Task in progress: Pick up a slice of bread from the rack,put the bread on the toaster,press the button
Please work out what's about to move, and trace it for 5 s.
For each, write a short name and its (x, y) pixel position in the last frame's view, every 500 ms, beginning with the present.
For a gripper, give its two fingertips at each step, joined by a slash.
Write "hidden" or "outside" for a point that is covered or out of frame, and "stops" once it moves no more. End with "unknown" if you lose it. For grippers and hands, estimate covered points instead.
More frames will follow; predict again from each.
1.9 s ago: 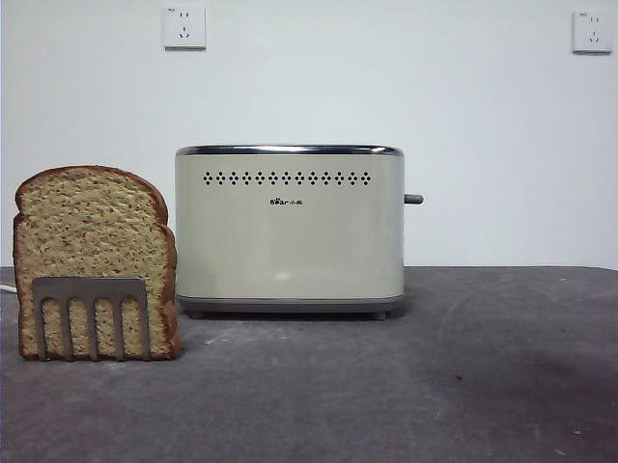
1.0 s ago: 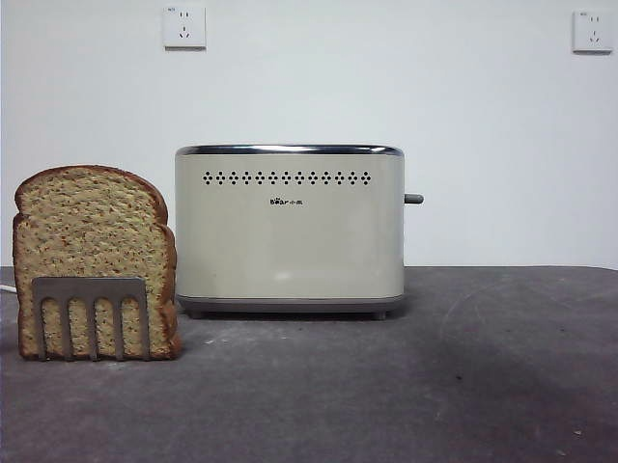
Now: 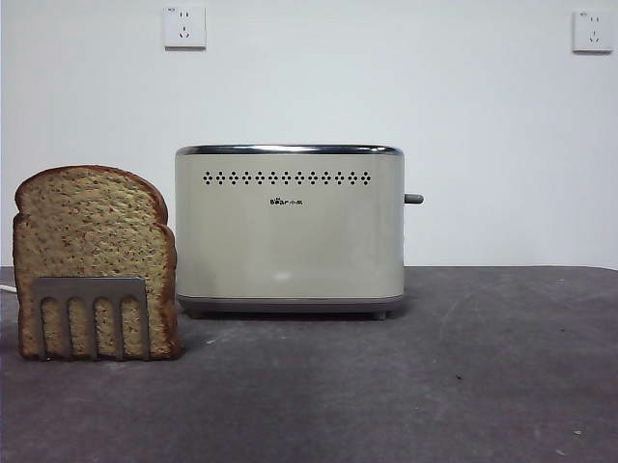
slice of brown bread: (95, 264) (95, 264) (95, 264) (95, 264) (95, 264) (92, 264) (112, 146) (192, 79) (255, 67) (275, 102) (288, 145)
left gripper: outside outside outside (83, 125)/(102, 113) (89, 193)/(105, 177) (96, 205)/(103, 198) (109, 82)/(113, 79) outside outside (274, 68)/(277, 66) (289, 111)/(292, 109)

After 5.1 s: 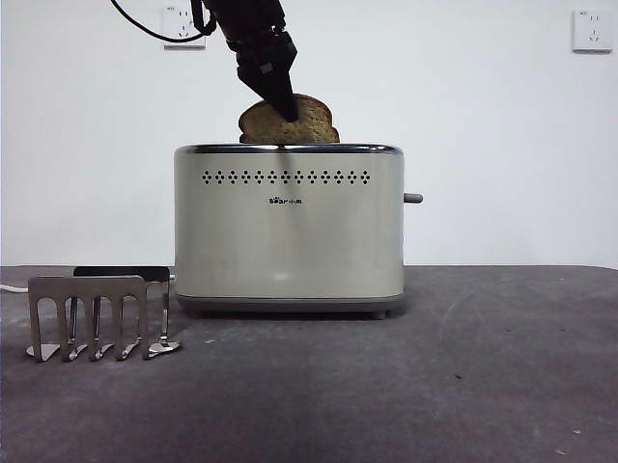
slice of brown bread: (290, 154) (294, 154) (294, 154) (294, 154) (294, 154) (296, 174) (295, 197) (295, 195) (294, 167) (294, 157) (294, 157)
gray toaster lever: (413, 199) (413, 199) (413, 199) (413, 199) (413, 199) (414, 215) (413, 241) (413, 239) (413, 209) (413, 199) (413, 199)
left gripper: (292, 121)/(295, 119) (294, 84)/(298, 82) outside outside outside outside outside outside outside outside outside
right gripper: outside (513, 32)/(519, 37) (432, 105)/(436, 110) (416, 165)/(419, 170) (408, 174)/(411, 178) (411, 204)/(414, 209) (408, 231)/(411, 235) (408, 226)/(411, 231) (419, 152)/(421, 157) outside outside

